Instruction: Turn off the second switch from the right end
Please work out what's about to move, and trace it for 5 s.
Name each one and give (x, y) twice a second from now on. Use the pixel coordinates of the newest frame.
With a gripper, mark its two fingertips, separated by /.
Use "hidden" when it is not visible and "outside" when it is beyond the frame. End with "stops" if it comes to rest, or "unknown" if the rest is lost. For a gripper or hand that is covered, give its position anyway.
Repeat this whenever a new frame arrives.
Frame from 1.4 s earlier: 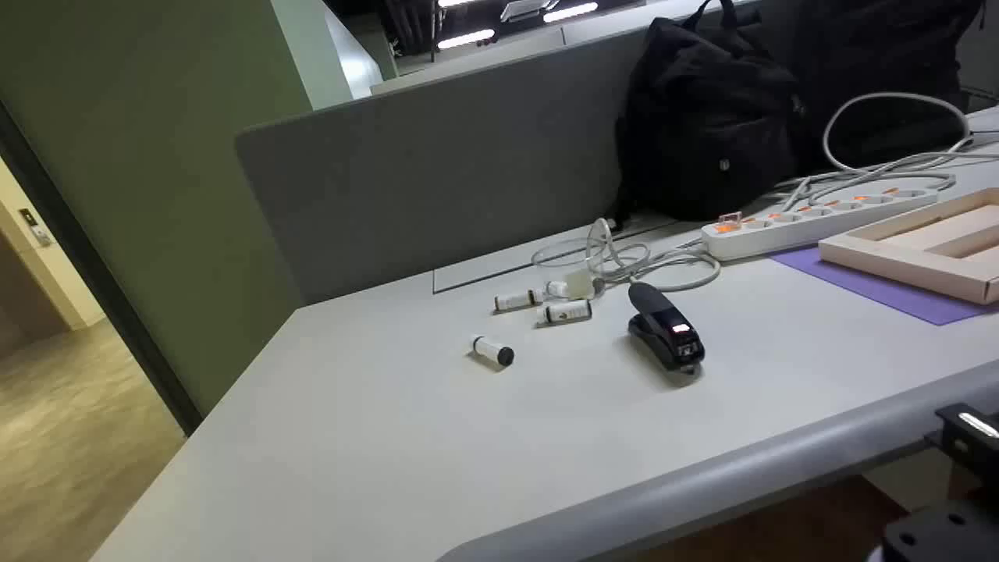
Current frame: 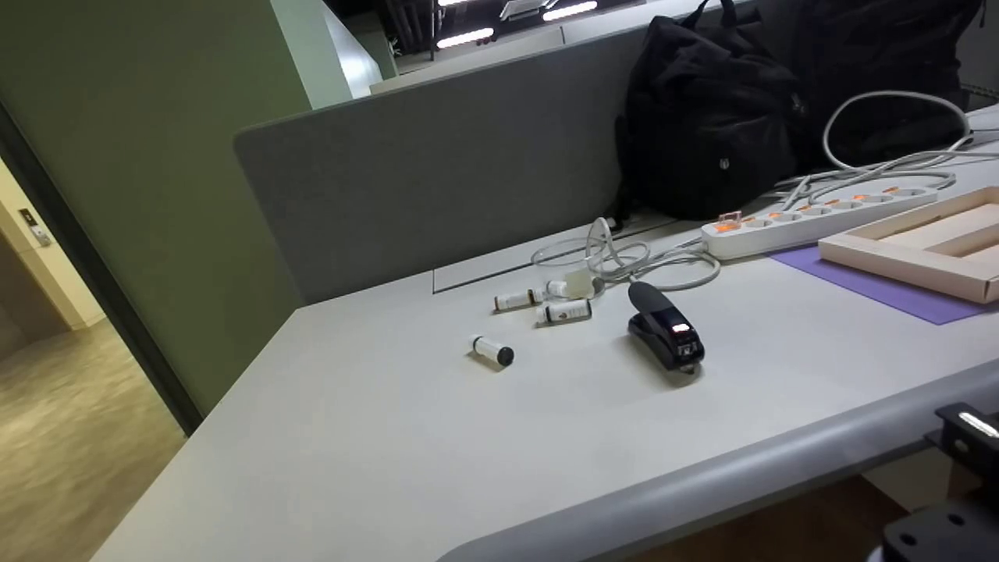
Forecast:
black robot gripper: outside outside outside outside outside (868, 163)/(894, 164) (872, 175)/(879, 177) (874, 185)/(879, 187) (874, 194)/(879, 195) (857, 196)/(862, 197) (840, 201)/(844, 203)

